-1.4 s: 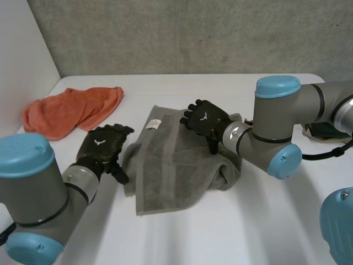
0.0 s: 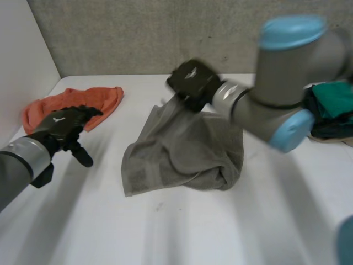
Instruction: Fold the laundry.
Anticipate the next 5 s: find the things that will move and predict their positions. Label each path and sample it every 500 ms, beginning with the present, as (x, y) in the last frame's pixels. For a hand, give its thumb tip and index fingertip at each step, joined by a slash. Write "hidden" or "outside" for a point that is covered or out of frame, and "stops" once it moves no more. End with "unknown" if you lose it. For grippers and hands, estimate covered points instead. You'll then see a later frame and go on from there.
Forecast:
gray towel: (185, 150) (193, 146) (201, 143) (200, 121) (196, 39) (197, 123) (197, 123) (190, 122) (191, 120) (192, 119) (195, 102)
left robot hand: (89, 164)/(101, 113) (98, 149)/(108, 113) (106, 133)/(114, 114) (107, 115)/(114, 103) (102, 68)/(106, 52) (113, 149)/(121, 112) (120, 160)/(130, 119) (127, 165)/(137, 125) (116, 136)/(125, 106) (106, 107)/(113, 88) (94, 79)/(100, 67)
right robot hand: (191, 109)/(178, 97) (248, 126)/(235, 114) (305, 142)/(292, 132) (313, 117)/(303, 108) (323, 61)/(312, 50) (298, 139)/(287, 113) (263, 153)/(250, 131) (274, 102)/(265, 91) (284, 91)/(275, 81) (294, 81)/(285, 71) (303, 65)/(295, 54)

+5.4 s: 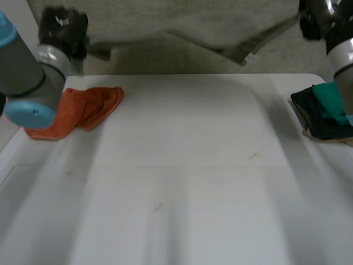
gray towel: (201, 38) (179, 119) (175, 124) (176, 125) (183, 133) (191, 139) (194, 138) (197, 137) (196, 154) (193, 170) (191, 166)
left robot hand: (82, 55)/(87, 42) (89, 149)/(101, 124) (76, 153)/(89, 124) (75, 158)/(90, 131) (63, 180)/(83, 154) (66, 188)/(88, 160) (86, 178)/(104, 151) (98, 166)/(111, 146) (88, 171)/(100, 158) (77, 180)/(91, 168) (80, 172)/(91, 160)
right robot hand: (308, 36)/(302, 20) (295, 131)/(287, 118) (293, 134)/(285, 122) (291, 138)/(283, 128) (308, 163)/(296, 154) (317, 162)/(305, 152) (316, 146)/(307, 134) (317, 142)/(309, 131) (325, 163)/(311, 150) (324, 190)/(303, 172) (302, 204)/(280, 181)

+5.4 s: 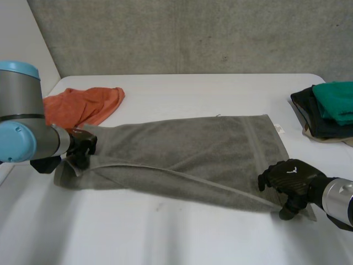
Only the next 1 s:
gray towel: (190, 163) (190, 93) (190, 22)
robot's left hand: (75, 162) (73, 164) outside
robot's right hand: (285, 195) (292, 199) outside

